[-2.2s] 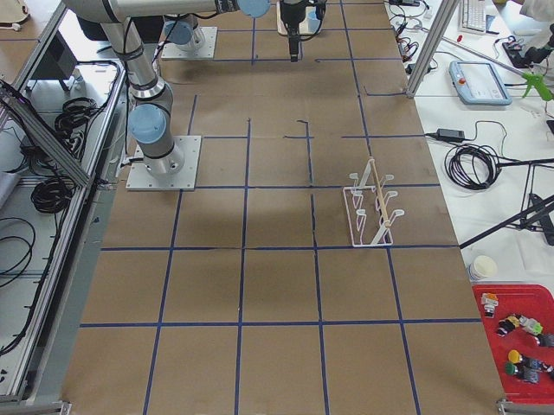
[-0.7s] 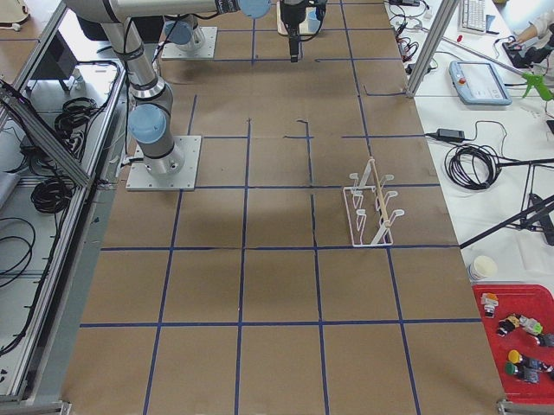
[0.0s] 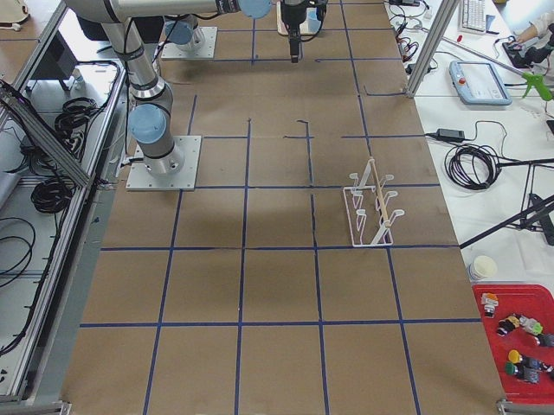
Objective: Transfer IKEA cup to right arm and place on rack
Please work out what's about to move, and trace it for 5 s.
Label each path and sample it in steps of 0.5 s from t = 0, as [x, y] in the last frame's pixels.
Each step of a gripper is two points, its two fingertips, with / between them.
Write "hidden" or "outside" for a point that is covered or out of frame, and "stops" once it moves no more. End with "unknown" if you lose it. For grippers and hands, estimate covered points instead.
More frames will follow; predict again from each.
robot's left gripper: outside outside outside outside outside/[317, 3] [315, 7]/[317, 16] [313, 16]/[314, 26] [312, 20]/[313, 29] [313, 21]/[314, 29] [314, 25]/[314, 25] [315, 19]/[315, 19]

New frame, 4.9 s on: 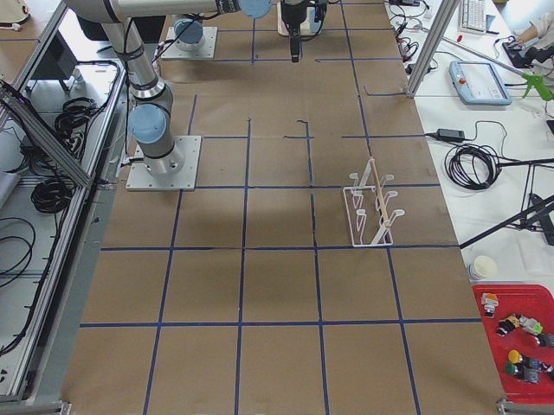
light blue cup: [313, 13] hidden hidden hidden hidden hidden [336, 2] [342, 9] [336, 14] [328, 13] [321, 13]
robot's left gripper: [315, 20]/[315, 20] [317, 10]/[317, 11] outside outside outside outside outside [334, 6]/[333, 6] [326, 14]/[326, 14] [315, 6]/[315, 6] [304, 14]/[304, 14]
robot's right gripper: [295, 44]/[296, 61] [296, 44]/[296, 61] [296, 44]/[296, 61] [299, 42]/[299, 59] [303, 41]/[303, 58] [303, 42]/[304, 60] [316, 34]/[317, 52] [321, 22]/[324, 43] [321, 24]/[320, 45] [324, 13]/[319, 39] [327, 2]/[320, 29]

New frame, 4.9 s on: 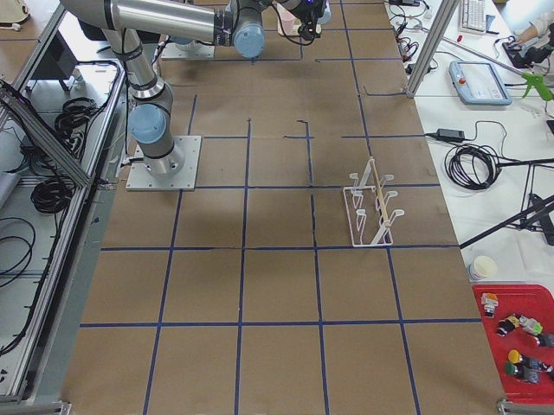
robot's right gripper: [326, 3]/[320, 31] [327, 2]/[319, 29] [318, 13]/[309, 39] [315, 14]/[303, 38] [316, 20]/[305, 42] [316, 18]/[306, 41] [315, 19]/[306, 41] [317, 17]/[307, 38] [320, 12]/[311, 33] stops

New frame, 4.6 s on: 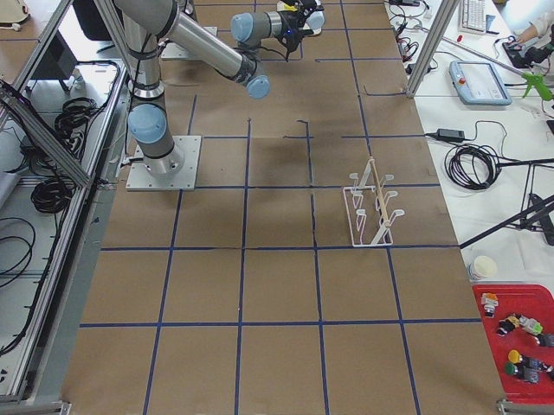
light blue cup: [314, 16] [314, 16] [314, 16] [314, 16] [314, 16] [314, 17] [315, 18] [319, 18] [325, 19] [332, 19] [341, 31]
robot's left gripper: [304, 14]/[303, 14] [304, 14]/[303, 14] [304, 14]/[303, 14] [304, 14]/[303, 14] [304, 14]/[303, 14] [304, 13]/[303, 13] [304, 13]/[303, 13] [306, 11]/[302, 11] [308, 10]/[300, 10] [316, 2]/[298, 1] outside
robot's right gripper: [323, 10]/[313, 31] [324, 10]/[314, 30] [322, 7]/[312, 28] [323, 6]/[313, 26] [325, 7]/[315, 27] [325, 10]/[315, 28] [326, 11]/[316, 28] [327, 9]/[319, 24] [327, 8]/[319, 22] [340, 11]/[331, 26] [351, 21]/[345, 39]

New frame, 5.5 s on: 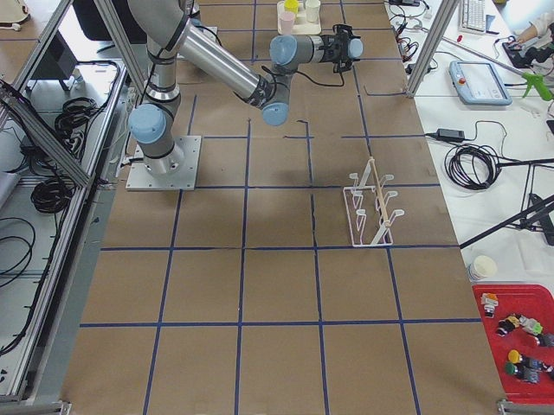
light blue cup: [353, 49] [370, 82] [388, 114] [403, 144] [401, 152] [400, 157] [398, 161] [397, 164] [395, 166] [393, 168] [392, 173]
robot's right gripper: [361, 46]/[362, 65] [378, 82]/[384, 98] [398, 111]/[404, 127] [411, 129]/[419, 144] [411, 137]/[418, 152] [410, 143]/[416, 159] [408, 143]/[414, 159] [405, 149]/[411, 165] [403, 153]/[409, 169] stops

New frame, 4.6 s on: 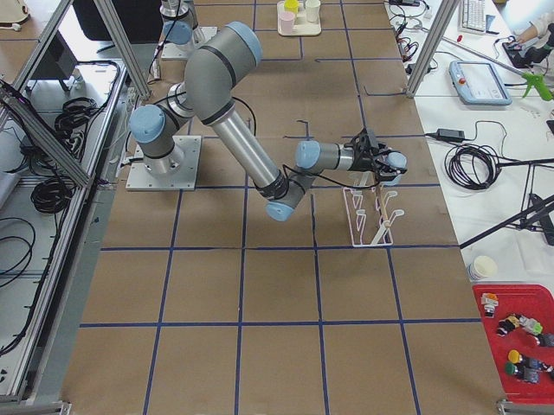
light blue cup: [393, 169] [392, 175] [391, 181] stops
robot's right gripper: [400, 154]/[406, 170] [399, 153]/[406, 172] [401, 150]/[408, 172] [409, 137]/[417, 160] [410, 102]/[421, 124] [394, 70]/[405, 93] [362, 59]/[369, 84] [336, 32]/[344, 57] outside/[339, 22] outside/[342, 20] outside/[349, 20]

